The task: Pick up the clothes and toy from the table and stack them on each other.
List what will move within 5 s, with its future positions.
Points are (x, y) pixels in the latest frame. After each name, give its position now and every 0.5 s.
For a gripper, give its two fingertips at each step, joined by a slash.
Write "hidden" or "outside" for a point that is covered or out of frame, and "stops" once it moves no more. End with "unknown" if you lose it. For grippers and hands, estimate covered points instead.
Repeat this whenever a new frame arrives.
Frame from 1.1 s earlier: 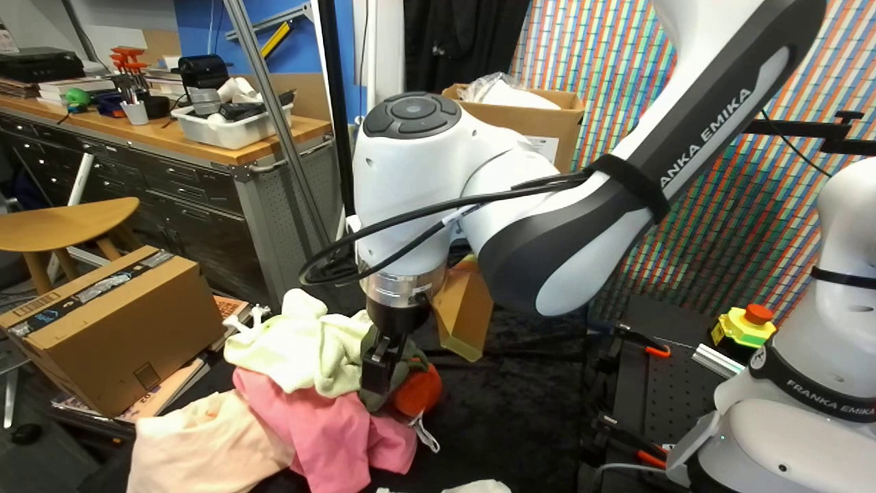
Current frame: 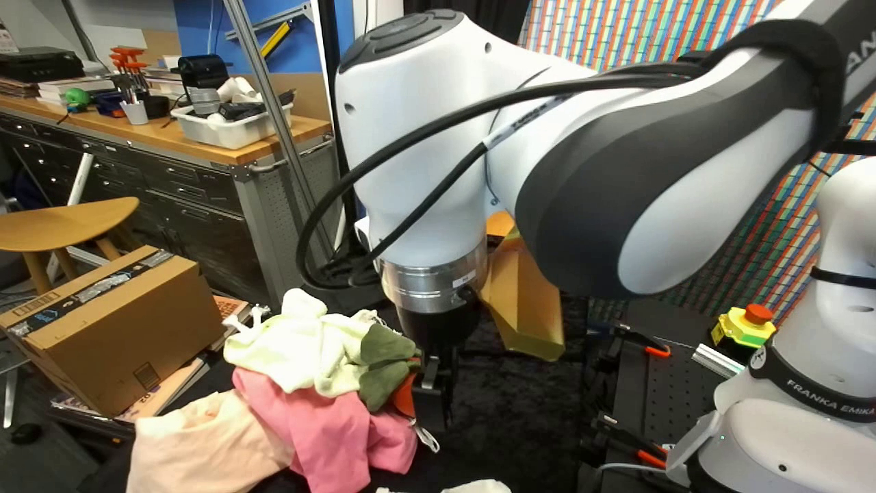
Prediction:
white cloth: (468, 489) (468, 489) hidden (468, 489) (468, 489) (468, 489) (468, 489) (463, 490) (394, 471) (324, 450) (301, 415)
gripper: (453, 347)/(442, 415) (465, 427)/outside outside outside outside outside outside outside outside (324, 383)/(324, 390) (283, 302)/(280, 306)

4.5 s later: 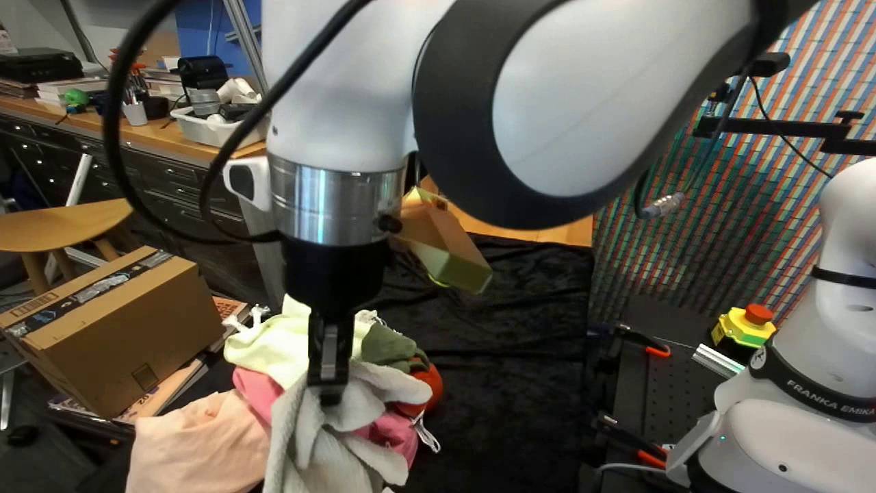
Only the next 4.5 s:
white cloth: (326, 452) (303, 417) (280, 382) (260, 350) (282, 359) (291, 366) (298, 373) stops
gripper: (327, 390)/(327, 397) (286, 306)/(283, 311) (247, 249)/(241, 251) (289, 236)/(284, 238) (343, 262)/(340, 266) (367, 305)/(365, 310) (392, 333)/(389, 347) (394, 314)/(387, 361) (407, 287)/(398, 344) (477, 242)/(466, 296)

